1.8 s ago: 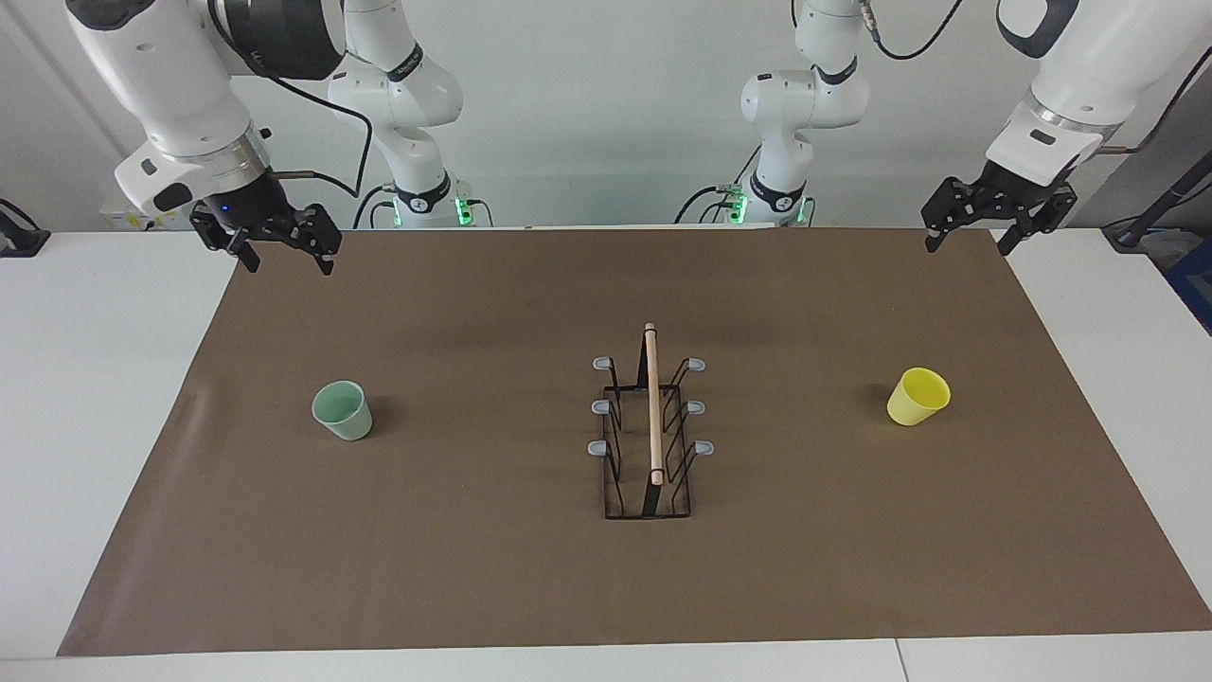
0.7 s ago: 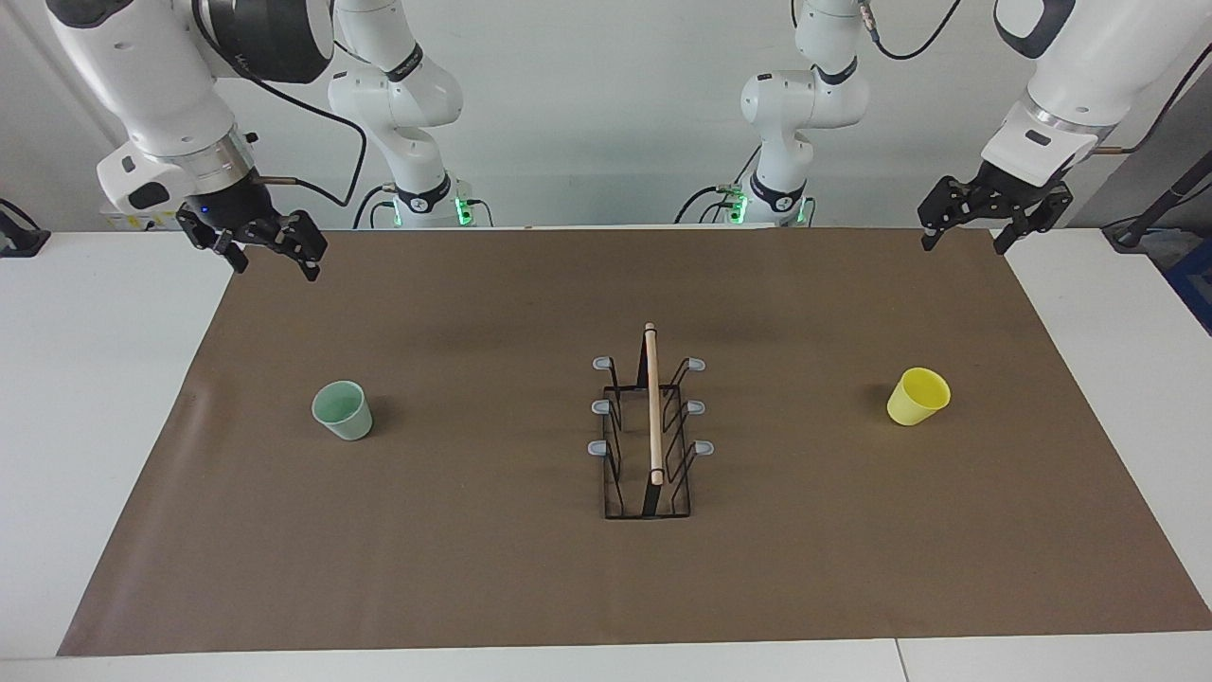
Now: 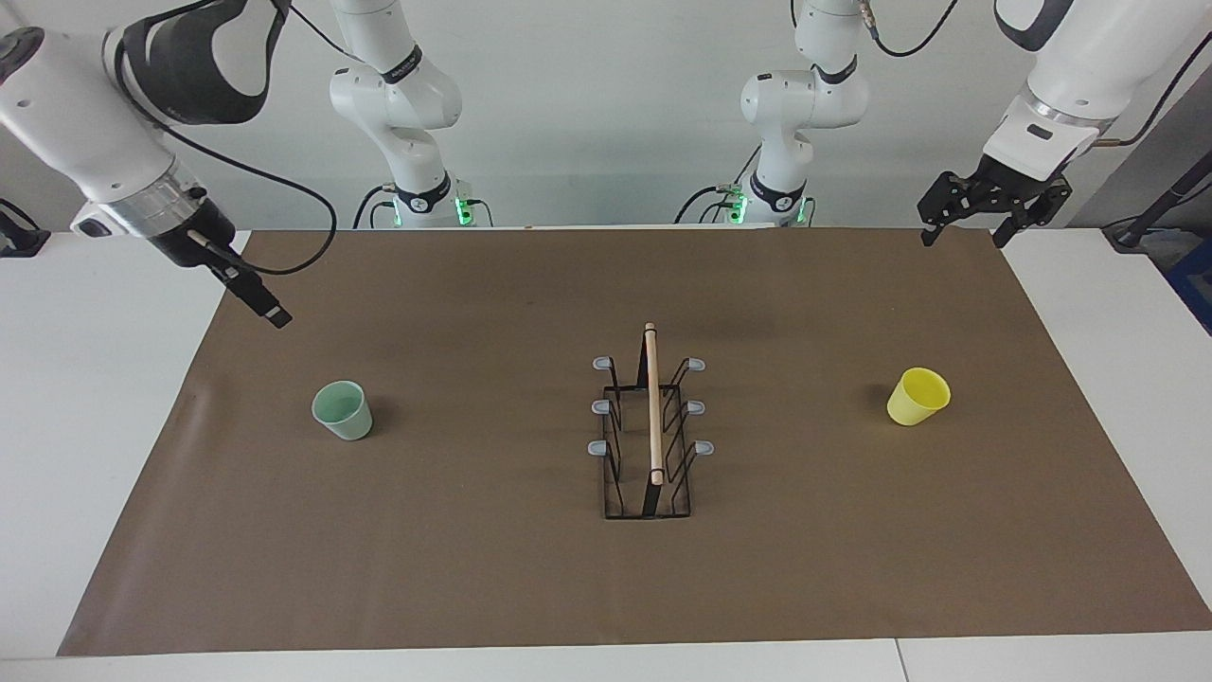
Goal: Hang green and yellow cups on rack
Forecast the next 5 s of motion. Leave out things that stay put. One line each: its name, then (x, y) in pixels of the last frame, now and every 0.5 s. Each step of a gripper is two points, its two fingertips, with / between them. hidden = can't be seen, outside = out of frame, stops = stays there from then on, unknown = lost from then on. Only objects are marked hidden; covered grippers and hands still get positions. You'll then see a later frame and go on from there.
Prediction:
green cup: (343, 409) (343, 409) (343, 409) (343, 409) (343, 409) (343, 409) (344, 413) (344, 415) (343, 407) (359, 389) (383, 371)
robot's left gripper: (947, 245)/(1011, 244) (976, 306)/(1016, 298) (978, 363)/(990, 341) (999, 402)/(982, 365) (1009, 431)/(974, 388) (1009, 435)/(972, 391) (997, 426)/(960, 385) (1004, 416)/(966, 376) (978, 414)/(941, 375) (975, 411)/(937, 373) (968, 410)/(931, 372)
robot's right gripper: (264, 307)/(272, 341) (277, 353)/(250, 400) (299, 354)/(275, 402) (322, 373)/(299, 419) (344, 390)/(321, 436) (359, 399)/(337, 443) (362, 403)/(342, 443) (367, 408)/(352, 441) (353, 403)/(340, 434) (362, 388)/(363, 406) (387, 381)/(406, 369)

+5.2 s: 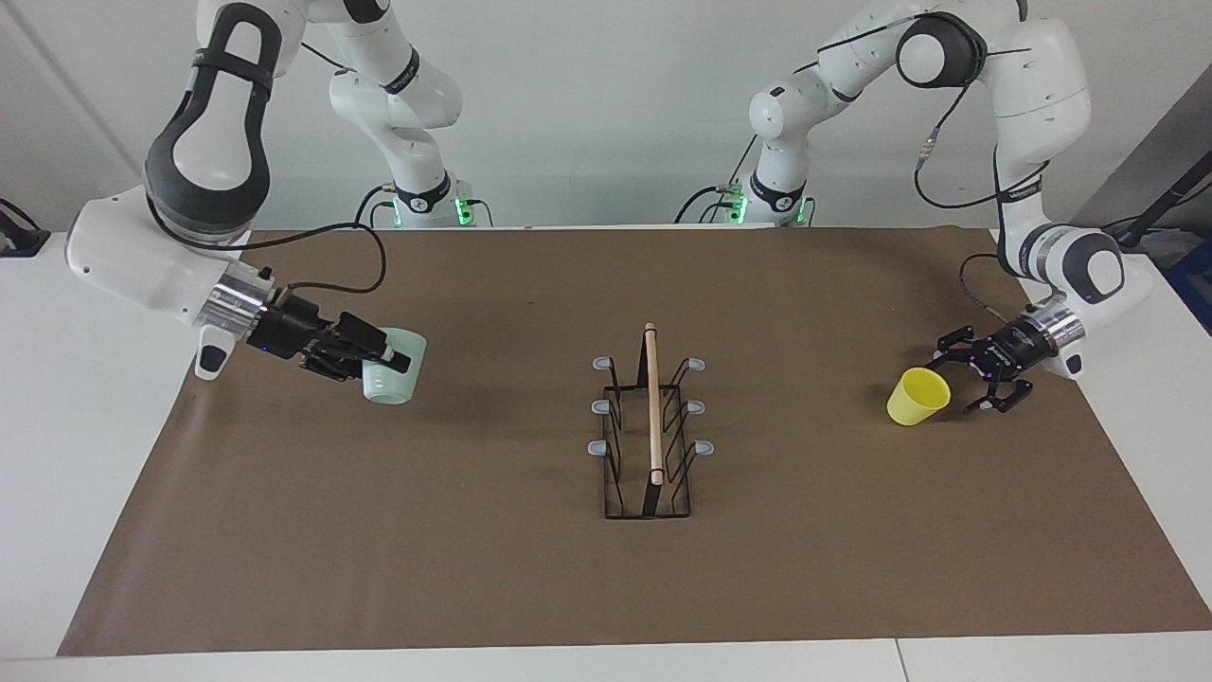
green cup: (392, 366) (435, 353) (513, 333) (557, 326) (590, 328) (591, 333) (601, 338) (602, 339) (602, 342) (601, 353) (604, 371)
yellow cup: (918, 396) (918, 396) (917, 395) (917, 394) (917, 394) (917, 394) (917, 394) (919, 394) (925, 392) (943, 384) (954, 373)
robot's left gripper: (960, 410)/(924, 371) (942, 410)/(906, 376) (939, 409)/(901, 377) (942, 409)/(901, 377) (941, 410)/(898, 378) (936, 420)/(894, 385) (927, 425)/(888, 392) (920, 423)/(891, 399) (931, 420)/(901, 397) (947, 414)/(914, 391) (953, 405)/(920, 381)
robot's right gripper: (405, 377)/(430, 348) (458, 374)/(476, 330) (522, 356)/(541, 314) (573, 345)/(595, 307) (589, 347)/(611, 311) (587, 354)/(611, 320) (598, 357)/(621, 323) (599, 357)/(622, 323) (591, 361)/(615, 328) (595, 369)/(618, 336) (594, 381)/(621, 344)

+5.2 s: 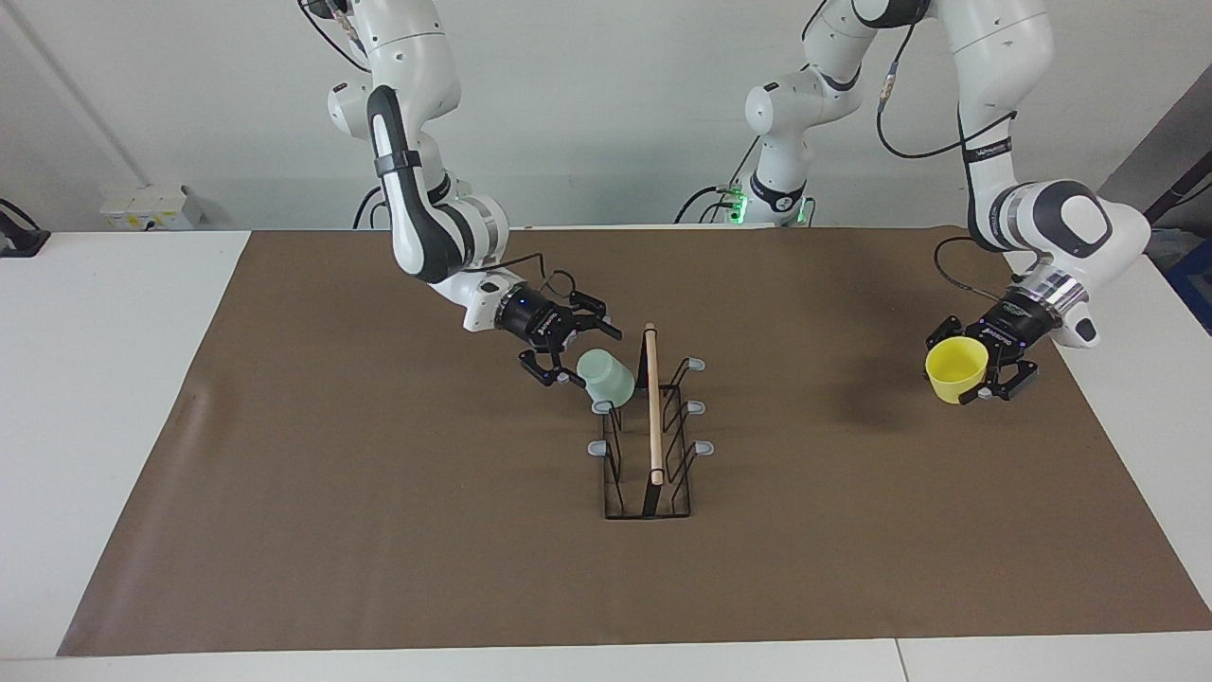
yellow cup: (956, 369) (928, 355) (883, 329) (843, 312) (829, 303) (798, 303) (747, 332) (724, 347) (708, 351) stops
robot's left gripper: (963, 401)/(929, 378) (924, 379)/(899, 354) (889, 357)/(872, 330) (867, 342)/(854, 315) (851, 320)/(845, 292) (797, 336)/(798, 304) (761, 361)/(761, 329) (740, 386)/(740, 354) (723, 376)/(724, 346) stops
robot's right gripper: (587, 383)/(620, 339) (548, 368)/(591, 328) (486, 391)/(531, 348) (440, 409)/(488, 364) (384, 422)/(437, 379) (320, 422)/(379, 386) (261, 391)/(330, 368) (248, 333)/(319, 328) (237, 262)/(304, 266) (267, 256)/(333, 262) (268, 256)/(333, 262)

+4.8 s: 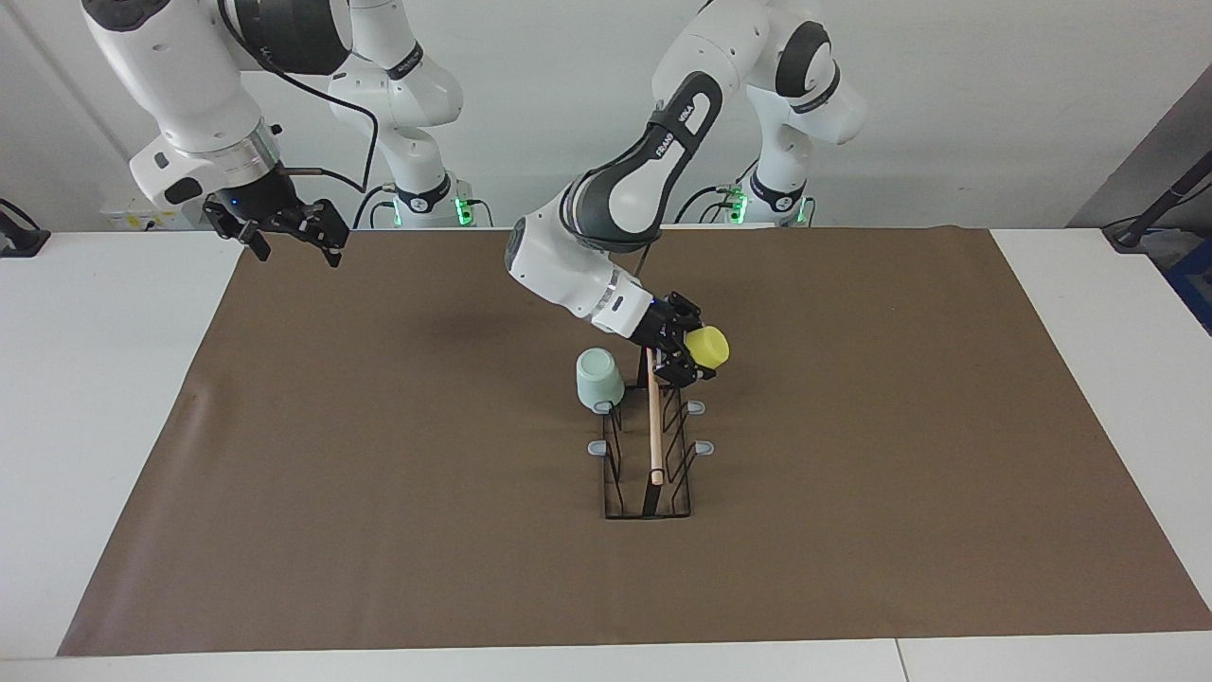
yellow cup: (699, 350) (698, 354) (691, 383) stops
robot's left gripper: (716, 376)/(717, 345) (713, 380)/(714, 339) (712, 381)/(713, 336) (720, 365)/(721, 320) (779, 336)/(781, 292) (837, 341)/(847, 296) (901, 329)/(921, 292) (930, 309)/(976, 289) (939, 281)/(999, 277) (933, 241)/(998, 242) (920, 232)/(986, 235)

